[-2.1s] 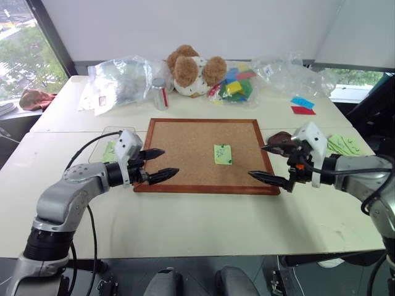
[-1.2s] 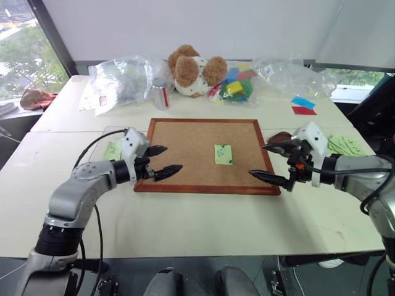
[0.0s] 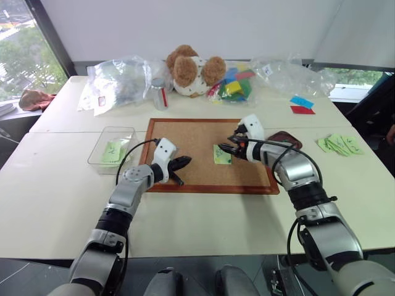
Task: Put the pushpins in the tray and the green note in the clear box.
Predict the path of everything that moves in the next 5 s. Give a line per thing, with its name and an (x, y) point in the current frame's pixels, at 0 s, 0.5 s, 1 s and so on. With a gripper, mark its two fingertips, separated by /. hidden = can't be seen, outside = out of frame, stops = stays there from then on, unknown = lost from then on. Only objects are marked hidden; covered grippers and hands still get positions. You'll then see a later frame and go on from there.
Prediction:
green pushpin: (223, 146) (227, 138) (232, 127) (258, 124) (283, 137) (283, 140) hidden (283, 140) stops
green pushpin: (230, 161) (229, 161) (229, 161) (228, 161) (228, 161) (228, 161) (228, 161) (228, 161) (228, 161) (228, 160) (241, 149)
right gripper: (218, 146)/(227, 138) (223, 137)/(229, 132) (230, 127)/(233, 125) (257, 124)/(259, 122) (280, 137)/(284, 135) (273, 139)/(287, 133) (260, 137)/(274, 131) (230, 158)/(235, 154) (223, 162)/(230, 157) (226, 161)/(229, 159) (239, 149)/(241, 147)

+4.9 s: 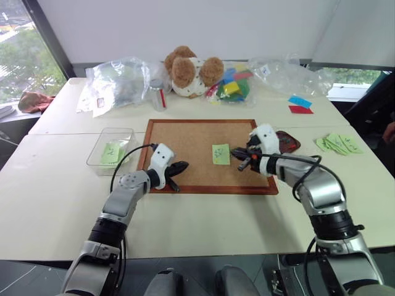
green sticky note: (221, 154) (221, 154) (221, 154) (221, 154) (221, 154) (221, 154) (221, 154) (221, 154) (226, 135) (233, 135) (220, 138)
green pushpin: (231, 152) (278, 134) (282, 143) (279, 147) (279, 147) (279, 147) (279, 147) (279, 147) hidden hidden hidden
yellow pushpin: (217, 161) (217, 161) (217, 161) (217, 161) (217, 161) (217, 161) (217, 161) (217, 161) (220, 141) (227, 144) (217, 149)
left gripper: (189, 163)/(186, 162) (189, 163)/(186, 162) (189, 164)/(185, 163) (189, 164)/(185, 163) (189, 164)/(186, 163) (189, 164)/(186, 163) (189, 164)/(186, 163) (189, 164)/(186, 163) (191, 164)/(187, 163) (205, 141)/(188, 138) (223, 121)/(214, 120)
right gripper: (230, 152)/(232, 150) (276, 134)/(279, 133) (280, 143)/(286, 139) (271, 143)/(290, 130) (256, 134)/(276, 123) (217, 160)/(228, 152) (214, 162)/(220, 157) (214, 161)/(217, 160) (219, 141)/(222, 139) (226, 144)/(228, 142) (215, 149)/(218, 147)

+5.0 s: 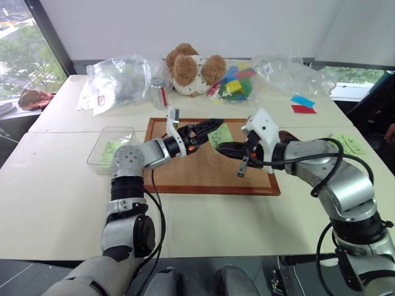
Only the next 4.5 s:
green sticky note: (220, 138) (216, 137) (203, 136) (198, 129) (192, 125) (188, 123) (184, 121) (114, 116) (103, 140) (105, 154)
yellow pushpin: (217, 149) (214, 149) (222, 138) (275, 127) hidden hidden hidden hidden hidden hidden
left gripper: (223, 121)/(214, 120) (227, 132)/(221, 132) (214, 134)/(211, 133) (208, 125)/(205, 125) (202, 120)/(199, 120) (198, 118)/(195, 118) (194, 117)/(190, 117) (123, 119)/(114, 118) (114, 134)/(99, 133) (117, 119)/(91, 119)
right gripper: (215, 149)/(218, 147) (212, 150)/(214, 147) (220, 138)/(222, 136) (274, 127)/(276, 125) (280, 127)/(286, 123) (266, 126)/(278, 118) (252, 126)/(270, 114) (223, 138)/(237, 117) (217, 143)/(231, 122) (218, 141)/(232, 119)

